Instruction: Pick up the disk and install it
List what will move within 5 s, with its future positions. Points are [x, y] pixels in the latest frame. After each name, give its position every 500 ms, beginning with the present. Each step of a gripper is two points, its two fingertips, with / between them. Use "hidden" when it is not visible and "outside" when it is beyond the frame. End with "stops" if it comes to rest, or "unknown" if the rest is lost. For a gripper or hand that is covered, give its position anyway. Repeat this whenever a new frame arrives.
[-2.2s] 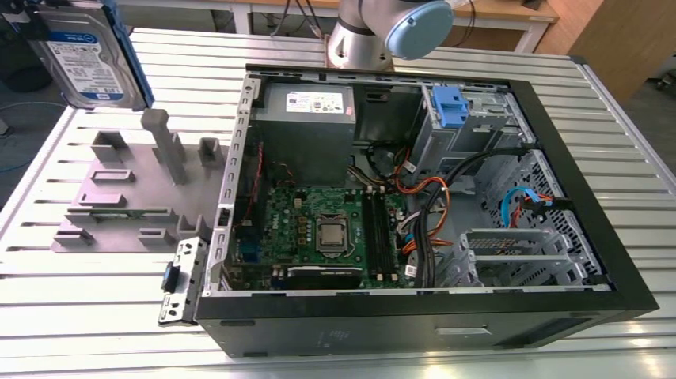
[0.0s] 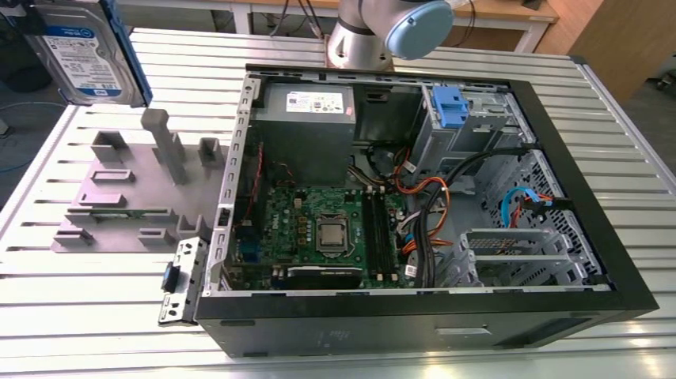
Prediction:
hard disk in blue caddy: [82, 51] [81, 49] [80, 48] [79, 47] [78, 45] [76, 42] [73, 38] [71, 34] [69, 29] [66, 24] [64, 19]
gripper: [50, 23]/[39, 36] [50, 23]/[39, 35] [49, 22]/[38, 35] [48, 20]/[37, 32] [44, 14]/[33, 26] [40, 7]/[28, 19] outside/[22, 9] outside outside outside outside

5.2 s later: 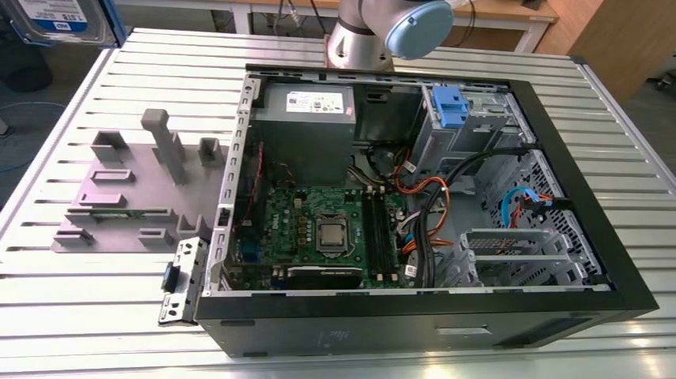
hard disk in blue caddy: [63, 17] [63, 17] [63, 17] [63, 17] [63, 17] [63, 17] [64, 17] [77, 17] [83, 17] [84, 17] [95, 17]

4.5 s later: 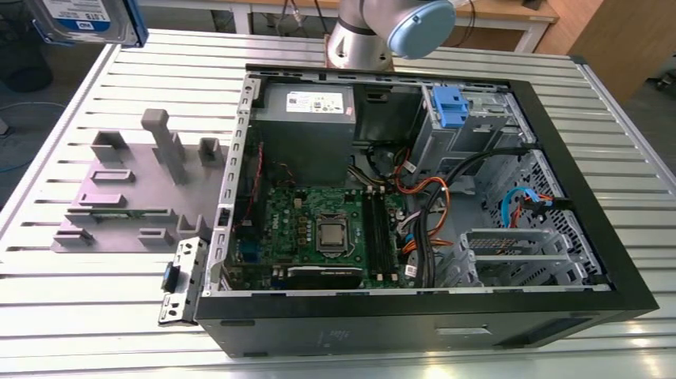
hard disk in blue caddy: [84, 17] [95, 17] [106, 16] [116, 16] [127, 16] [132, 17] [134, 18] [136, 20] [144, 21] [160, 21] [176, 22]

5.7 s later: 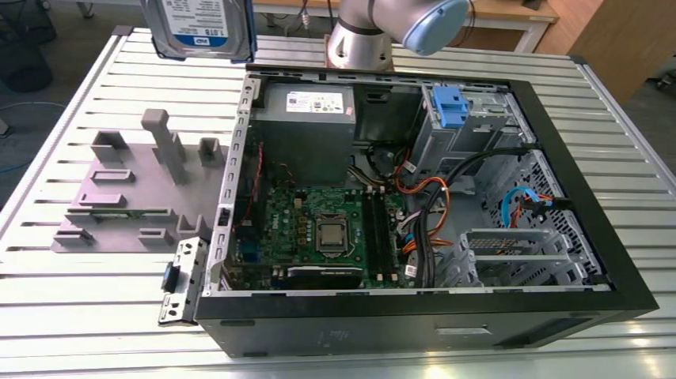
hard disk in blue caddy: [199, 22] [203, 22] [204, 22] [205, 22] [206, 22] [206, 22] [212, 23] [218, 24] [220, 26] [231, 28] [243, 30]

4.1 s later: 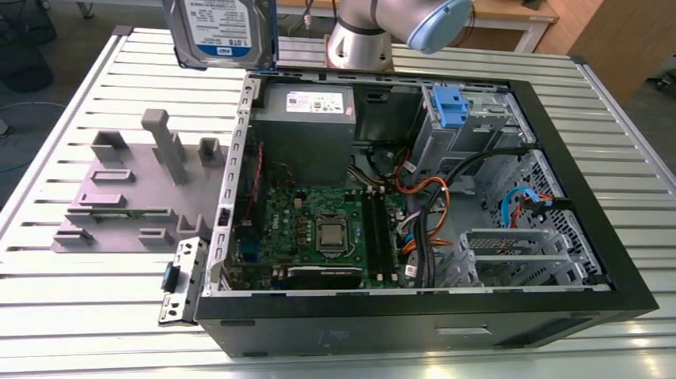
hard disk in blue caddy: [221, 26] [233, 28] [246, 30] [260, 32] [280, 34] [301, 35] [318, 38] [324, 43] [338, 47] [358, 48] [370, 50]
gripper: outside outside outside outside outside outside outside outside/[290, 7] outside/[305, 14] [326, 4]/[327, 18] [345, 7]/[346, 22]

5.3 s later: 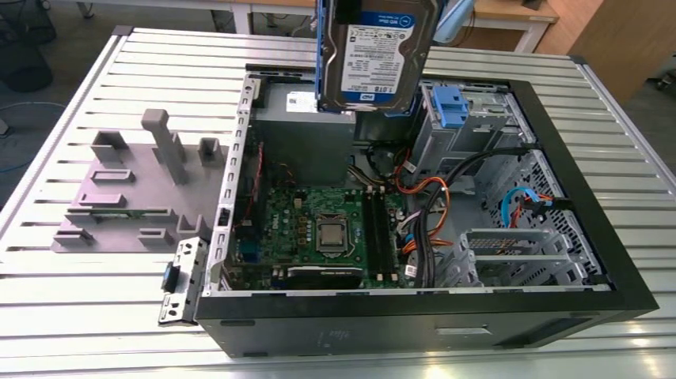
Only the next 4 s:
hard disk in blue caddy: [377, 52] [377, 52] [377, 52] [377, 52] [378, 54] [380, 59] [383, 65] [386, 72] [389, 78]
gripper: [345, 7]/[347, 22] [346, 8]/[347, 23] [346, 8]/[347, 23] [346, 8]/[347, 23] [346, 10]/[348, 25] [347, 18]/[348, 34] [347, 26]/[349, 43] [348, 35]/[350, 53] [350, 43]/[352, 62]

